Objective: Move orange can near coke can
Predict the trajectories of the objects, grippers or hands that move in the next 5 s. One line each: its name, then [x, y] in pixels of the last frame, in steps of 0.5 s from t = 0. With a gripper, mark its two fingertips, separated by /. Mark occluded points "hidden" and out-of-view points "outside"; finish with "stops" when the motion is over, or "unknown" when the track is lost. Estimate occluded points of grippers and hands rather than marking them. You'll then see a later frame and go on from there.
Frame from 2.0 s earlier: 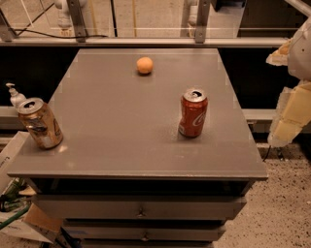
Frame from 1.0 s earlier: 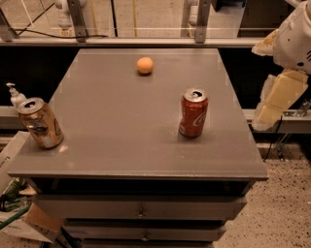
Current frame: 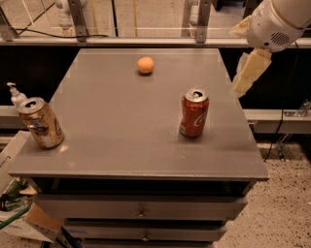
orange fruit: [145, 65] [145, 65] [145, 65] [145, 65] [145, 65] [145, 65] [145, 65] [145, 65] [145, 65] [148, 65] [156, 65]
robot gripper: [235, 95]/[230, 31] [217, 82]/[218, 23] [211, 78]/[214, 20] [198, 82]/[207, 31] [182, 81]/[195, 39] [167, 80]/[181, 41] [154, 82]/[168, 46] [145, 85]/[159, 49] [139, 84]/[150, 55] [147, 75]/[152, 61] [157, 72]/[161, 59]

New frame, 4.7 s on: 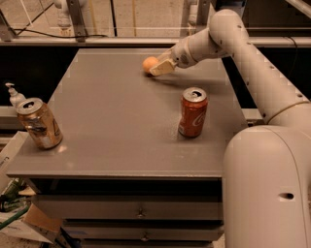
orange fruit: [151, 65] [159, 65] [173, 65] [193, 70] [217, 82] [229, 98] [219, 109] [202, 115] [191, 119] [189, 122] [187, 123]
red coke can: [193, 113] [193, 113] [193, 113] [193, 113] [193, 113] [193, 113] [190, 114] [180, 115] [169, 115] [166, 115] [164, 115]
robot gripper: [152, 72]/[155, 60] [160, 71]/[164, 59] [175, 72]/[178, 60] [195, 77]/[198, 64] [220, 89]/[223, 75] [234, 106]/[234, 91] [224, 117]/[223, 101] [208, 123]/[205, 106] [198, 127]/[194, 109] [196, 131]/[192, 112] [194, 131]/[190, 113]

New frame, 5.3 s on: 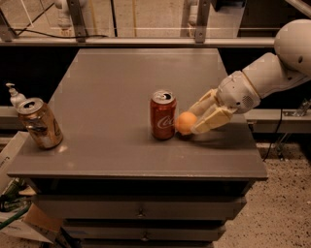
orange fruit: [186, 123] [218, 130] [243, 135] [256, 139] [255, 138] [248, 137] [230, 133] [221, 132] [219, 132] [222, 132] [225, 133]
robot gripper: [193, 130]/[189, 112] [204, 142]/[191, 100] [217, 143]/[204, 93] [230, 139]/[219, 89] [238, 137]/[228, 87] [247, 137]/[238, 87] [259, 144]/[249, 92] [260, 155]/[249, 101] [253, 163]/[242, 107] [238, 162]/[229, 111] [224, 161]/[217, 116]

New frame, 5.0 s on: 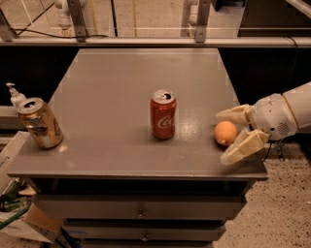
orange fruit: [225, 133] [222, 128] [218, 124] [212, 119] [200, 115] [194, 121] [191, 124] [192, 125] [193, 125] [193, 123] [197, 124]
robot gripper: [224, 161]/[217, 116] [214, 148]/[210, 114] [205, 136]/[203, 113] [195, 126]/[195, 110] [184, 122]/[184, 105] [178, 127]/[178, 111] [176, 130]/[176, 115] [176, 132]/[176, 115] [178, 137]/[177, 114] [184, 149]/[182, 106] [190, 155]/[188, 105]

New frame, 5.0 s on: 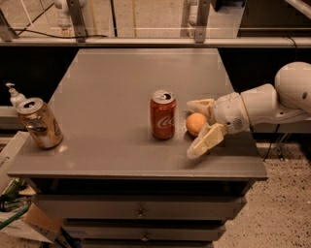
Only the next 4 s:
orange fruit: [197, 124] [200, 124] [203, 124] [202, 124] [199, 125] [196, 129] [199, 131] stops
robot gripper: [190, 155]/[188, 105] [196, 158]/[194, 107] [202, 161]/[200, 109] [208, 166]/[205, 112] [207, 168]/[203, 112] [209, 174]/[203, 116] [213, 177]/[207, 118] [216, 171]/[210, 114] [224, 165]/[220, 109]

